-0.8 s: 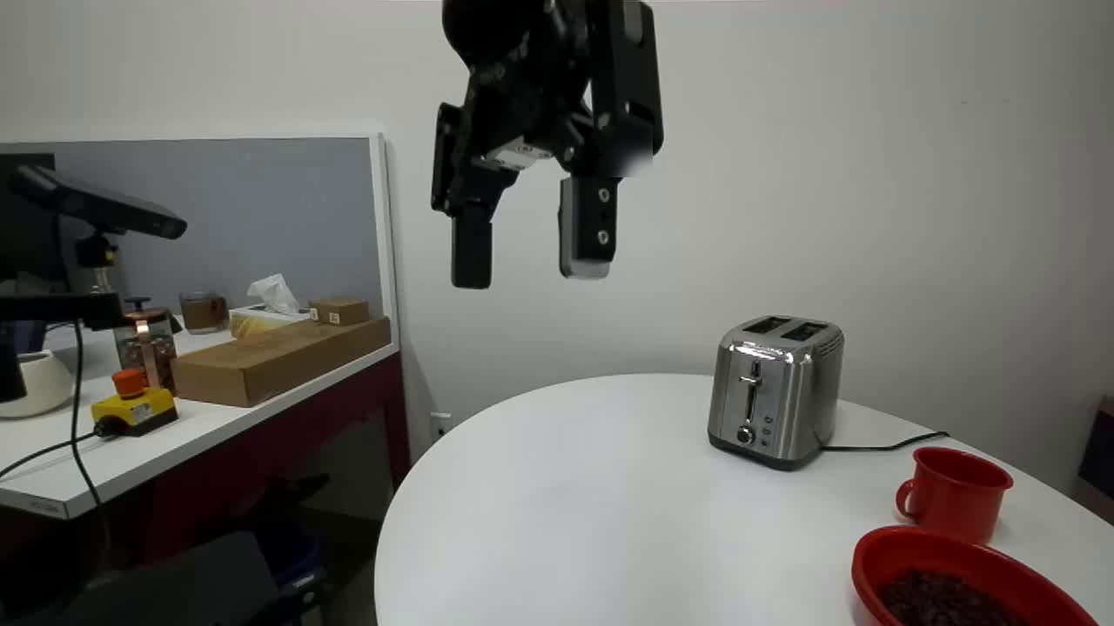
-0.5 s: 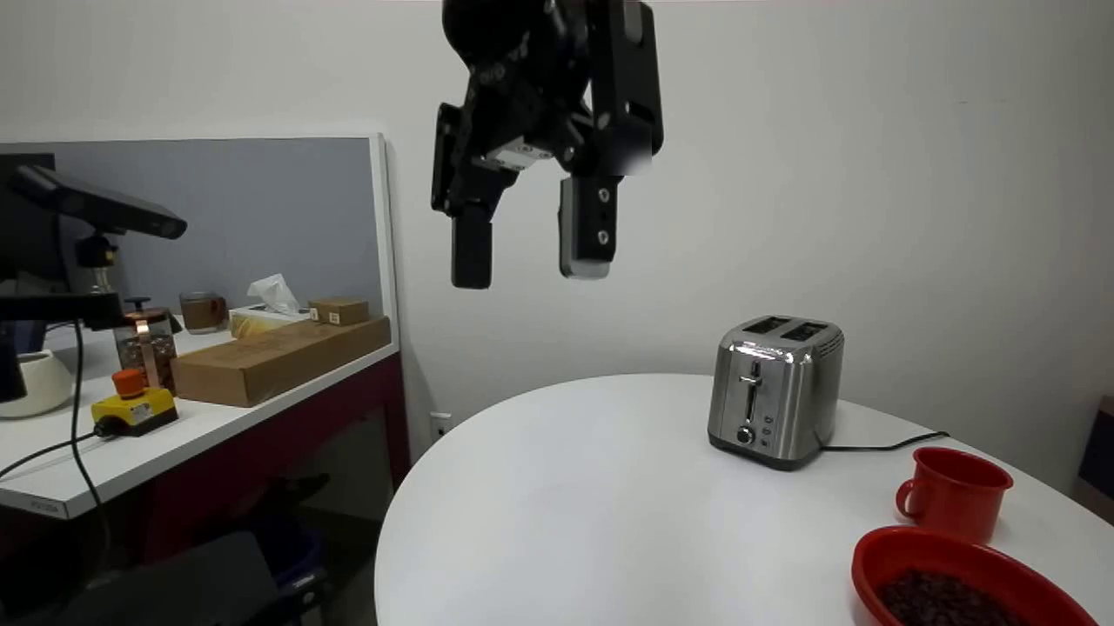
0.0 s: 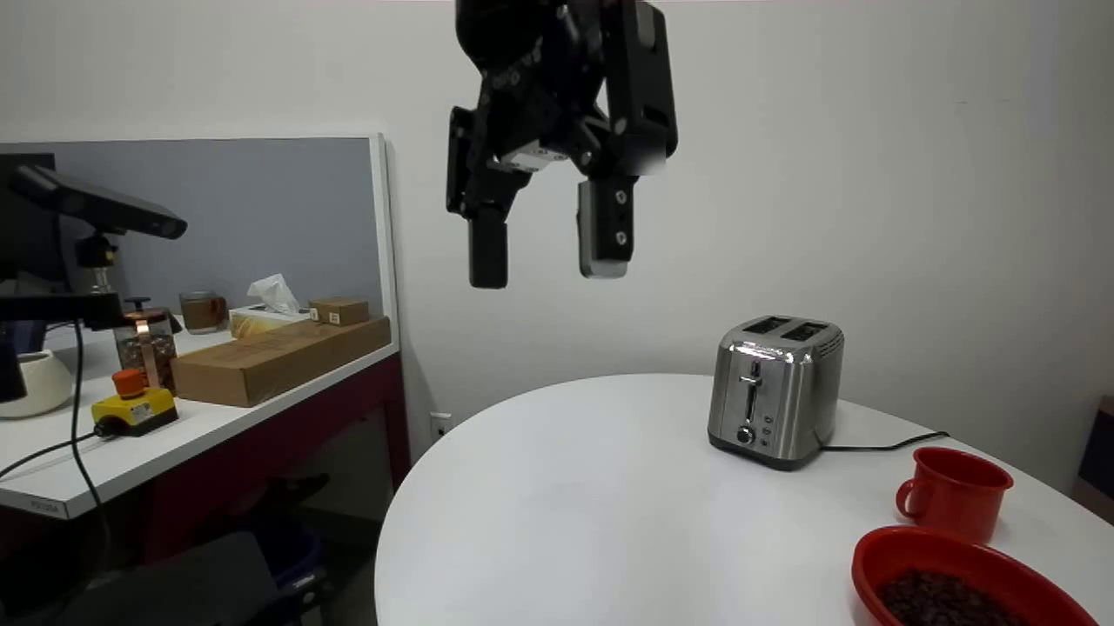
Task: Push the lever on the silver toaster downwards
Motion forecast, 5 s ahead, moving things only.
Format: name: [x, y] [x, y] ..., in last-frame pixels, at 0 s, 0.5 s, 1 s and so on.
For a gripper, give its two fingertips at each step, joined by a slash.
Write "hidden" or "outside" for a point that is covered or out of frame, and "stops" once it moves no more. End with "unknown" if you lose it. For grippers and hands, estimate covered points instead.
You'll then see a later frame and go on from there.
toaster lever: [750, 379] [750, 379] [750, 379] [750, 379] [750, 379] [750, 379] [750, 379] [750, 382] [748, 402] [747, 416] [747, 416]
gripper: [606, 279]/[498, 292] [773, 274]/[654, 288] [810, 266]/[712, 276] [805, 296]/[723, 301] [780, 336]/[737, 336] [766, 353]/[764, 353] [760, 359]/[759, 359] [751, 370]/[750, 370] [750, 386]/[749, 385] [751, 418]/[751, 418] [758, 426]/[744, 424]

